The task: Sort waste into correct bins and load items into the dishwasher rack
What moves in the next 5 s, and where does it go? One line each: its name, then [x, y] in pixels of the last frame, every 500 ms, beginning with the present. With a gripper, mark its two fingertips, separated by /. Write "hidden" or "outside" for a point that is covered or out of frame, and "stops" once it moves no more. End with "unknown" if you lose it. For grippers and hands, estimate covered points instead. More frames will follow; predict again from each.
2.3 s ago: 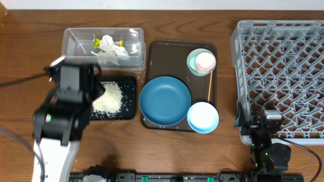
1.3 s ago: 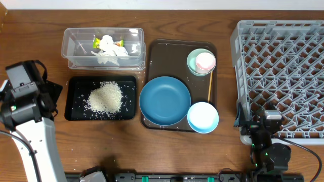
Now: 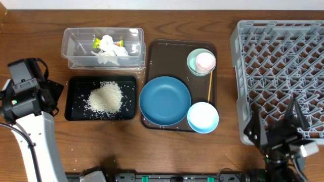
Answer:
pink cup: [205, 62] [205, 62] [205, 62] [205, 62] [205, 62] [205, 62] [205, 62] [207, 58] [209, 54] [221, 47] [271, 28]
right gripper: [257, 111]/[294, 96] [234, 36]/[266, 18] [219, 45]/[246, 33] [205, 54]/[225, 48] [197, 60]/[212, 57] [198, 62]/[211, 60] [199, 64]/[210, 62] [202, 59]/[211, 57] [204, 55]/[212, 53] [216, 47]/[224, 46] [271, 26]/[274, 28]

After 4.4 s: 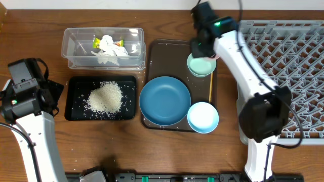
pink cup: [211, 51] [261, 32] [283, 29] [288, 38] [295, 45] [298, 44] [295, 40] [292, 43] [293, 47] [294, 51] [294, 57]
right gripper: [206, 52]/[214, 50] [260, 31]/[264, 31] [283, 29]/[285, 31] [287, 41]/[289, 42] [291, 49]/[294, 48] [293, 48]/[296, 46] [291, 44]/[295, 43] [290, 47]/[293, 45] [296, 50]/[298, 48] [301, 54]/[303, 51] [305, 51]/[303, 41]

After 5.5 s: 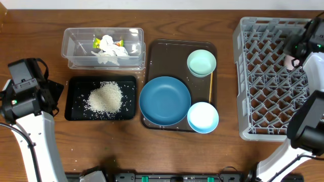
right gripper: [287, 52]/[293, 42] [291, 56]/[295, 46] [289, 51]/[294, 42] [248, 44]/[251, 35] [189, 58]/[199, 52] [191, 66]/[201, 59] [192, 70]/[201, 63] [200, 59]/[205, 51] [193, 63]/[200, 55] [190, 69]/[197, 63] [192, 70]/[198, 66]

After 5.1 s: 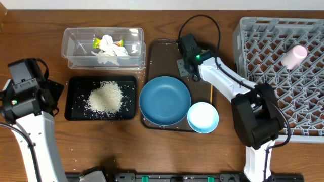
mint green bowl: [202, 63] [236, 49] [276, 33] [266, 37] [286, 21] [321, 27] [318, 32] [319, 32] [319, 30] [318, 35] [322, 42]
right gripper: [193, 70]/[198, 67] [230, 52]/[234, 50] [274, 30]/[276, 32] [270, 33]/[272, 35] [290, 20]/[292, 22] outside outside outside outside [318, 30]/[321, 31] outside

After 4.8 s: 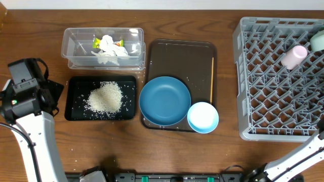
mint green bowl: [321, 40] [322, 45] [322, 48] [322, 48] [322, 50] [321, 52] stops
right gripper: outside outside outside outside [313, 49]/[318, 41] outside outside [279, 23]/[282, 14] [182, 60]/[193, 56] [145, 97]/[156, 100] [142, 109]/[151, 113]

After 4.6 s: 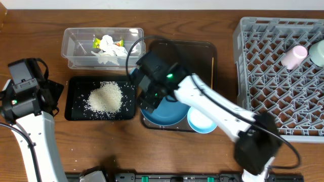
dark blue plate: [165, 101] [165, 102] [165, 103] [161, 100] [160, 87] [214, 58] [285, 43] [295, 55] [301, 65] [305, 68] [307, 67]
light blue bowl: [203, 118] [203, 118] [203, 118] [197, 117] stops
right gripper: [140, 105]/[151, 109] [142, 110]/[151, 114] [144, 116]/[151, 119] [144, 115]/[148, 118] [142, 100]/[145, 102] [193, 63]/[197, 64] [273, 35]/[276, 36] [295, 48]/[298, 50] [308, 60]/[311, 61] [311, 62]/[314, 64] [312, 61]/[314, 63]

